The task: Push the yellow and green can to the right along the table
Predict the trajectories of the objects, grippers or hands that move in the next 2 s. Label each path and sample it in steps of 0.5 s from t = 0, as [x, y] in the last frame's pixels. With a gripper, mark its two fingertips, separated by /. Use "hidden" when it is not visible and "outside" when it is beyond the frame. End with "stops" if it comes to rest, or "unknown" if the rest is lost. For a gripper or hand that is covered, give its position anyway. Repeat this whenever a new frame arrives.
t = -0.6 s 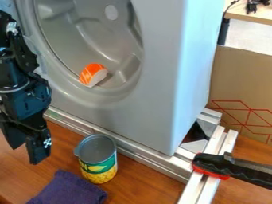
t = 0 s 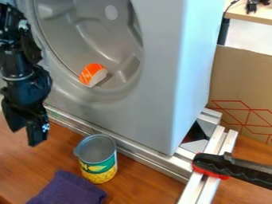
yellow and green can: [97, 159] [97, 159] [97, 159] [98, 159] [124, 181]
black robot gripper: [34, 145]/[14, 131] [47, 142]/[30, 127] [61, 141]/[45, 127] [72, 146]/[56, 133] [103, 165]/[86, 150]

